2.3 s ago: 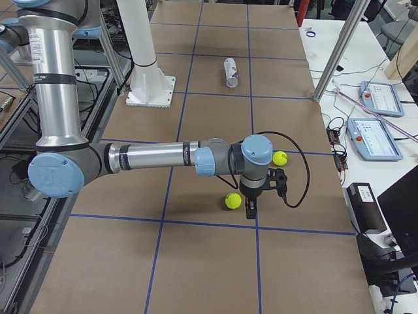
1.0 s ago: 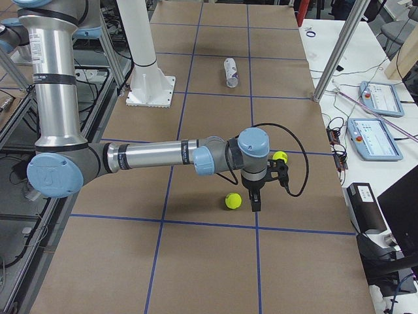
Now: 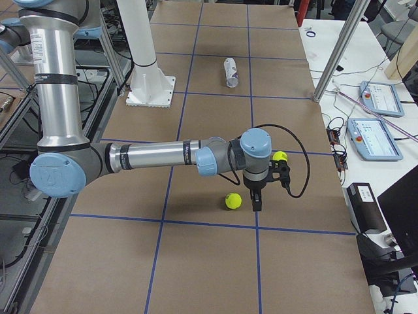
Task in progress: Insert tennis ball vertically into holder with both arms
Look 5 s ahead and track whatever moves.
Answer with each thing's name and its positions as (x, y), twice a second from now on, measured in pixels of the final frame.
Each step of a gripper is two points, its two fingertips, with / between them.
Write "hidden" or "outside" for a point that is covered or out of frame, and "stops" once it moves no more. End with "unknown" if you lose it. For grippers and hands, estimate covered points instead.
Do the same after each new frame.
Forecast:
robot's left gripper: outside (269, 4)/(262, 9) (275, 16)/(266, 19) (270, 35)/(257, 40) (257, 48)/(243, 50) (247, 57)/(232, 57) (243, 64)/(229, 64) (241, 70)/(227, 70) (239, 74)/(225, 75) (240, 77)/(226, 78) (239, 79)/(225, 80)

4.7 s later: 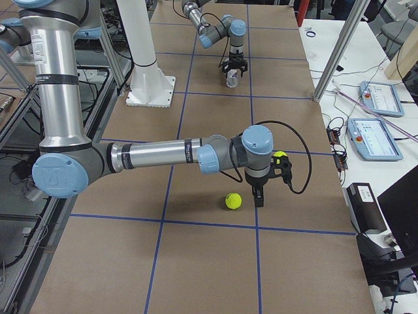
clear tennis ball can: (231, 72) (231, 72) (231, 72) (233, 71) (237, 67) (241, 64) (242, 65) (242, 66) (241, 69) (239, 73) (235, 76)
robot's left gripper: (240, 78)/(226, 79) (238, 80)/(225, 81) (239, 84)/(225, 84) (239, 84)/(227, 85) (241, 80)/(230, 81) (248, 71)/(236, 74) (254, 64)/(242, 67) (258, 52)/(245, 55) (251, 57)/(239, 59) (247, 64)/(235, 66) (243, 68)/(231, 71)

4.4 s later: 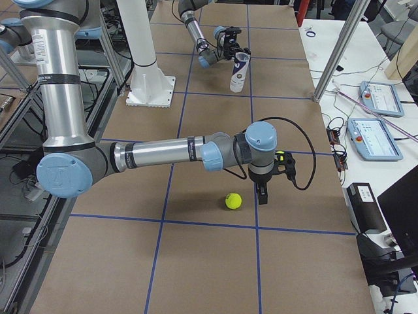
clear tennis ball can: (239, 73) (236, 76) (232, 79) stops
yellow tennis ball: (233, 201) (233, 201) (233, 201) (233, 201) (233, 201) (233, 201) (233, 201) (233, 201) (233, 201) (233, 201) (239, 185)
robot's left gripper: (248, 63)/(236, 65) (243, 68)/(232, 70) (241, 70)/(229, 72) (239, 71)/(226, 74) stops
robot's right gripper: (259, 179)/(262, 201) (259, 179)/(262, 201) (259, 179)/(262, 201) (259, 179)/(262, 201) (258, 178)/(262, 200) (250, 173)/(253, 194) (238, 179)/(242, 198) (235, 189)/(240, 208) (233, 191)/(238, 210) (231, 192)/(236, 210) (231, 195)/(235, 208)

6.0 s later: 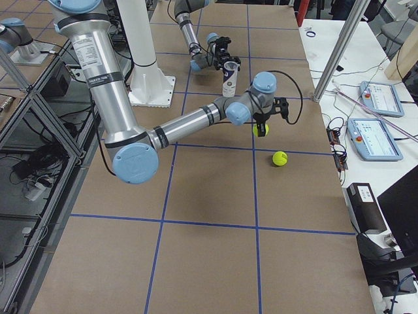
yellow tennis ball: (260, 130) (251, 105) (243, 80) (235, 60) (234, 71) (233, 83) (232, 91) stops
robot's right gripper: (258, 127)/(259, 139) (256, 89)/(255, 100) (245, 64)/(243, 74) (233, 55)/(231, 63) (230, 55)/(228, 63) (230, 53)/(227, 64) (230, 55)/(228, 66) (236, 60)/(235, 71) (248, 70)/(251, 82) (261, 91)/(266, 103) (277, 121)/(284, 135)

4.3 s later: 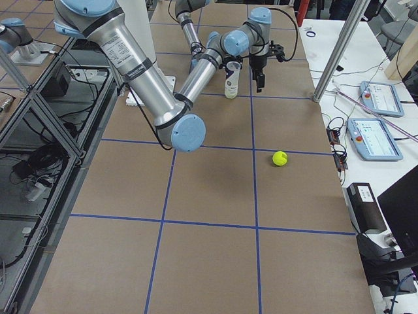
yellow tennis ball: (280, 158) (280, 158) (280, 158) (280, 158) (280, 158) (280, 157) (281, 156) (273, 128) (266, 100) (253, 79) (240, 60)
robot's right gripper: (254, 81)/(259, 92) (272, 109)/(278, 122) (282, 135)/(290, 149) (284, 145)/(292, 159) (279, 149)/(285, 163) (276, 153)/(283, 166) (278, 153)/(283, 162) (281, 131)/(285, 141) (267, 99)/(269, 109) (250, 69)/(250, 78) (238, 53)/(237, 62)

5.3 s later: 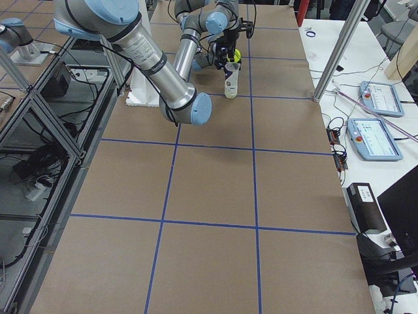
yellow tennis ball: (233, 56) (232, 64) (231, 72) (231, 80) hidden hidden hidden hidden (231, 84) stops
robot's left gripper: (239, 71)/(226, 74) (239, 71)/(226, 74) (239, 71)/(226, 74) (239, 70)/(226, 74) (239, 67)/(226, 70) (239, 61)/(225, 64) (250, 50)/(235, 54) (266, 31)/(255, 39) (271, 15)/(263, 24) (269, 5)/(262, 13) (262, 4)/(256, 9)
robot's right gripper: (234, 54)/(232, 62) (232, 54)/(230, 65) (231, 52)/(230, 64) (232, 52)/(231, 64) (242, 61)/(243, 72) (256, 79)/(260, 91) (277, 106)/(284, 120) (295, 152)/(304, 168) (290, 185)/(298, 206) (277, 198)/(283, 221) (254, 190)/(258, 213)

